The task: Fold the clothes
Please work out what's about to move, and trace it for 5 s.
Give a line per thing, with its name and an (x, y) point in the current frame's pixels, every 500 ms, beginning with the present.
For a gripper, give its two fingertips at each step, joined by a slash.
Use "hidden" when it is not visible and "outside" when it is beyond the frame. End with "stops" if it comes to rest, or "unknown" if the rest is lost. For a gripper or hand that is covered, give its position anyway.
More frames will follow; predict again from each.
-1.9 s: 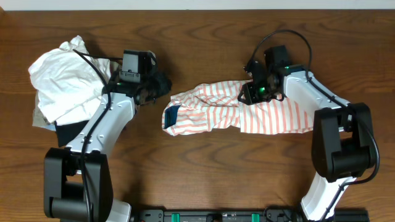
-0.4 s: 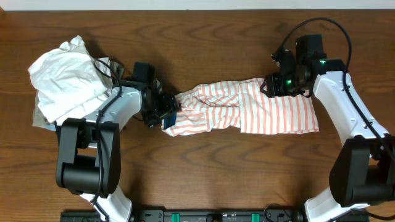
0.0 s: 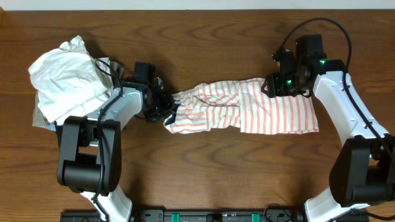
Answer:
pink and white striped garment: (243, 107) (237, 106) (212, 102) (191, 93) (203, 92) (211, 97) (214, 101) stops
robot's left gripper: (175, 111)/(176, 111) (164, 105)/(164, 104) (141, 88)/(142, 88) (129, 63)/(130, 63) (172, 46)/(172, 46) (219, 69)/(220, 69) (242, 94)/(243, 94) (242, 99)/(250, 102) (193, 77)/(203, 77) (193, 87)/(202, 87) (193, 95)/(202, 94)
robot's right gripper: (262, 89)/(275, 88) (271, 92)/(285, 90) (283, 91)/(298, 90) (285, 93)/(301, 93) (280, 105)/(295, 105) (279, 104)/(293, 104) (277, 104)/(292, 104) (277, 102)/(292, 103) (262, 66)/(277, 64) (218, 69)/(222, 67) (208, 86)/(212, 86)

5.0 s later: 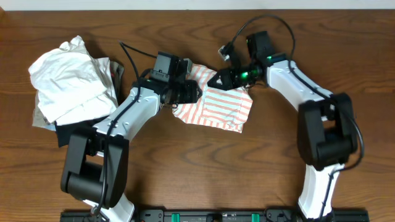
pink and white striped garment: (214, 99) (215, 99) (217, 99) (214, 99) (213, 99) (212, 101) (217, 102) (224, 112) (223, 112) stops
robot's left gripper: (193, 94)/(202, 94) (192, 104)/(202, 103) (190, 112)/(199, 111) (176, 63)/(188, 64) (195, 81)/(204, 82) (194, 89)/(203, 90) (195, 107)/(200, 106) (206, 117)/(209, 117) (191, 79)/(194, 79) (197, 88)/(201, 88) (200, 120)/(201, 120)
robot's right gripper: (208, 85)/(212, 85) (209, 88)/(218, 88) (214, 83)/(227, 84) (235, 76)/(241, 76) (225, 98)/(231, 98) (227, 113)/(235, 111) (247, 95)/(260, 95) (254, 84)/(268, 84) (253, 96)/(260, 96) (230, 114)/(237, 111) (234, 118)/(247, 114)

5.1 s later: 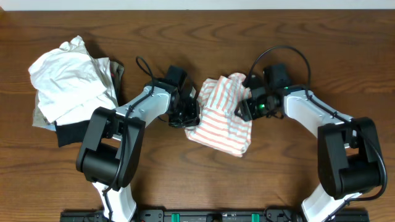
robot's left gripper: (201, 123)/(202, 123) (195, 107)/(198, 106) (186, 83)/(203, 83) (204, 113)/(221, 114) (207, 115)/(221, 113) (200, 113)/(217, 107) (199, 112)/(217, 104) (185, 108)/(207, 103) (184, 107)/(208, 104) (202, 112)/(215, 112) (212, 116)/(219, 116)
robot's right gripper: (236, 112)/(250, 107) (244, 103)/(260, 98) (243, 97)/(260, 91) (243, 99)/(260, 93) (243, 100)/(260, 94) (243, 101)/(260, 95) (243, 104)/(261, 100) stops

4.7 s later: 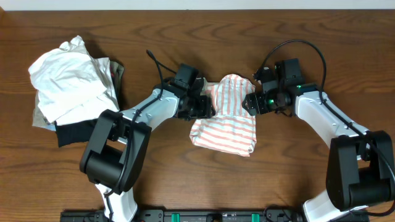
pink and white striped garment: (225, 116) (227, 118) (202, 105) (179, 93) (154, 86) (117, 75) (80, 64) (63, 63) (57, 68) (57, 70) (62, 76)
robot's left gripper: (206, 114)/(216, 114) (217, 117)/(217, 117) (189, 105)/(190, 105) (176, 88)/(177, 88) (144, 62)/(145, 62) (98, 49)/(99, 49) (52, 54)/(52, 53) (38, 68)/(39, 68) (8, 88)/(33, 75) outside/(8, 34) (59, 80)/(73, 63)
robot's right gripper: (242, 105)/(261, 100) (242, 105)/(260, 100) (263, 79)/(285, 75) (270, 79)/(293, 75) (269, 83)/(292, 79) (269, 83)/(292, 79) (269, 83)/(292, 79) (269, 84)/(292, 81) (269, 85)/(292, 81) stops

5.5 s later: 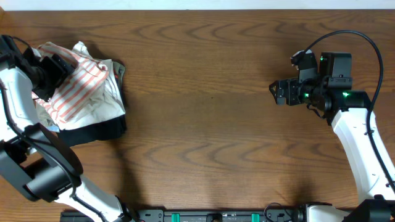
robot's left gripper: (61, 87)/(76, 69) (73, 56)/(102, 46) (72, 54)/(102, 44) (68, 78)/(106, 73) (95, 128)/(128, 123) (98, 138)/(131, 133) (98, 138)/(131, 133) (98, 138)/(131, 133) (98, 138)/(131, 133) (98, 138)/(131, 133) (102, 137)/(135, 134)
robot's right gripper: (270, 87)/(295, 82) (288, 65)/(320, 61) (301, 59)/(336, 59) (320, 87)/(361, 92) (312, 124)/(349, 131) (307, 146)/(344, 153) (311, 144)/(348, 152) (301, 120)/(337, 122) (291, 125)/(326, 123) stops

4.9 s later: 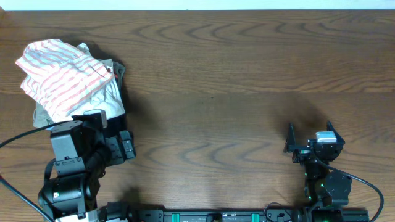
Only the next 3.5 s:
robot's left gripper: (100, 138)/(132, 133) (102, 139)/(135, 137) (104, 129)/(137, 129) (109, 123)/(142, 126) stops

